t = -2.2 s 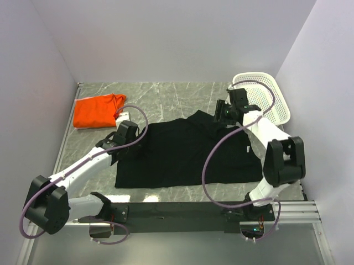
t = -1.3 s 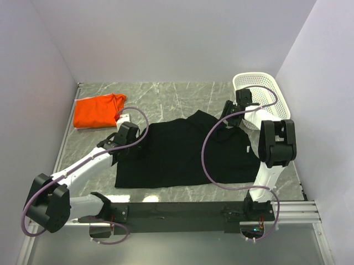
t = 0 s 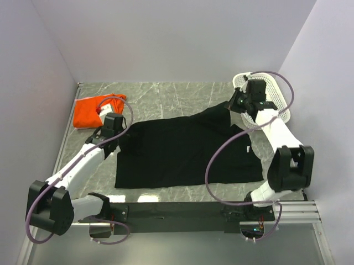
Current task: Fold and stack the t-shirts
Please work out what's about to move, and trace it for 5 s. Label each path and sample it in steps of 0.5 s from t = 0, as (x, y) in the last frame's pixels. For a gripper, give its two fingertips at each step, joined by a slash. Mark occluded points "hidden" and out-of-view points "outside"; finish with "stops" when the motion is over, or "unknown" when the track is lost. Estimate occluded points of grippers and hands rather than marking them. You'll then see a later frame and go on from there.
black t-shirt: (188, 150) (188, 152) (188, 156) (189, 160) stops
robot's left gripper: (122, 134)/(123, 134) (117, 126)/(117, 126) (114, 137)/(114, 136) (112, 142)/(112, 141) (109, 148)/(119, 141) (116, 147)/(130, 139) (135, 138)/(149, 132) (166, 139)/(180, 137) (176, 144)/(189, 142) stops
robot's right gripper: (226, 106)/(226, 106) (229, 114)/(229, 114) (236, 128)/(236, 128) (240, 135)/(240, 135) (238, 138)/(243, 139) (236, 134)/(245, 135) (215, 140)/(223, 142) (210, 138)/(218, 138) (212, 139)/(215, 140) (215, 144)/(215, 144) (214, 154)/(214, 154)

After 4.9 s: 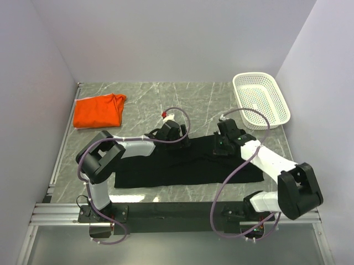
black t-shirt: (190, 161) (190, 160) (190, 159) (190, 159) (190, 159) (190, 158) (189, 157) (187, 156) (186, 156) stops
robot's left gripper: (177, 144)/(191, 142) (179, 142)/(192, 140) (179, 142)/(192, 140) (179, 142)/(193, 141) (179, 142)/(193, 141) (178, 140)/(191, 138) (176, 139)/(190, 137) (174, 138)/(187, 136) (172, 138)/(186, 136) (171, 138)/(185, 135) (180, 139)/(194, 138)
robot's right gripper: (214, 152)/(214, 152) (215, 161)/(215, 161) (209, 155)/(218, 156) (213, 141)/(222, 142) (213, 142)/(218, 142) (216, 140)/(216, 140) (215, 143)/(215, 143) (211, 150)/(211, 150) (205, 165)/(206, 165) (206, 157)/(215, 158) (224, 141)/(233, 144)

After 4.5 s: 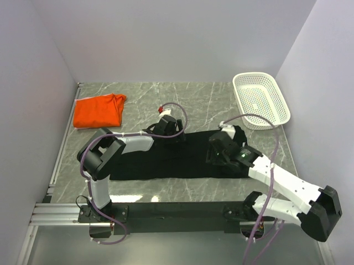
black t-shirt: (185, 155) (184, 155) (182, 155) (180, 155) (179, 155) stops
robot's left gripper: (171, 138)/(185, 135) (180, 139)/(194, 138) (183, 140)/(197, 139) (176, 140)/(190, 138) (178, 137)/(192, 135) (193, 141)/(207, 141) (194, 141)/(208, 140) (194, 140)/(208, 140) (191, 141)/(204, 140) (188, 140)/(201, 138) (187, 140)/(201, 138)
robot's right gripper: (206, 157)/(215, 158) (224, 141)/(233, 144) (225, 121)/(233, 124) (221, 120)/(228, 122) (220, 120)/(226, 121) (218, 123)/(224, 124) (218, 120)/(224, 121) (219, 125)/(221, 126) (224, 126)/(224, 126) (230, 126)/(230, 126) (223, 119)/(230, 122)

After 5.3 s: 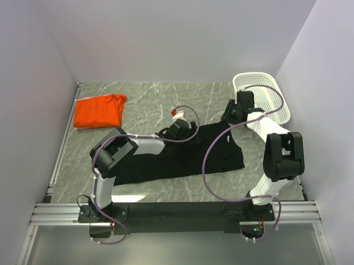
robot's left gripper: (188, 139)/(201, 137) (188, 138)/(202, 136) (169, 148)/(184, 147) (169, 155)/(184, 152) (172, 159)/(187, 156) (160, 163)/(176, 161) (159, 169)/(175, 167) (170, 169)/(185, 166) (193, 157)/(208, 156) (178, 136)/(194, 135) (187, 131)/(202, 133)
robot's right gripper: (222, 118)/(229, 121) (210, 136)/(217, 138) (209, 139)/(217, 141) (205, 129)/(213, 130) (203, 113)/(210, 114) (204, 126)/(213, 127) (203, 144)/(211, 145) (200, 127)/(208, 128) (198, 112)/(206, 113) (204, 119)/(212, 120) (220, 120)/(229, 123)

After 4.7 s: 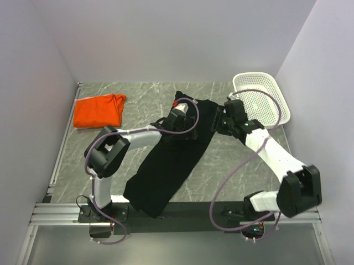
black t-shirt: (174, 154) (174, 152) (171, 141) (167, 135) (165, 132) (165, 132) (165, 132) (167, 134) (174, 136) stops
robot's left gripper: (182, 134)/(198, 135) (189, 128)/(204, 129) (179, 117)/(193, 114) (168, 108)/(180, 102) (160, 108)/(175, 103) (136, 152)/(152, 146) (134, 157)/(149, 151) (143, 163)/(158, 158) (155, 176)/(170, 173) (144, 180)/(159, 175) (146, 184)/(162, 181)
robot's right gripper: (210, 127)/(219, 129) (223, 121)/(233, 124) (222, 128)/(232, 130) (215, 133)/(224, 135) (190, 150)/(199, 150) (173, 169)/(181, 167) (169, 168)/(175, 167) (178, 168)/(178, 168) (195, 165)/(198, 165) (181, 171)/(188, 170) (176, 180)/(183, 179)

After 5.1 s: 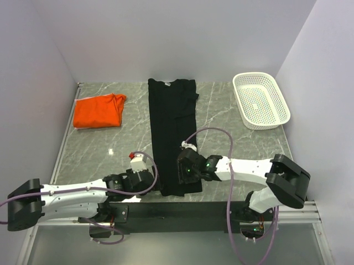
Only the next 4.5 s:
robot's left gripper: (146, 184)/(163, 181) (147, 183)/(164, 181) (148, 184)/(165, 184) (149, 184)/(167, 186) (159, 185)/(172, 188) (163, 185)/(171, 188) (164, 188)/(171, 191) (163, 189)/(168, 191) (166, 190)/(166, 190) (164, 189)/(164, 189)
robot's right gripper: (177, 181)/(184, 180) (179, 185)/(182, 184) (182, 181)/(182, 181) (184, 177)/(184, 177) (187, 174)/(187, 174) stops

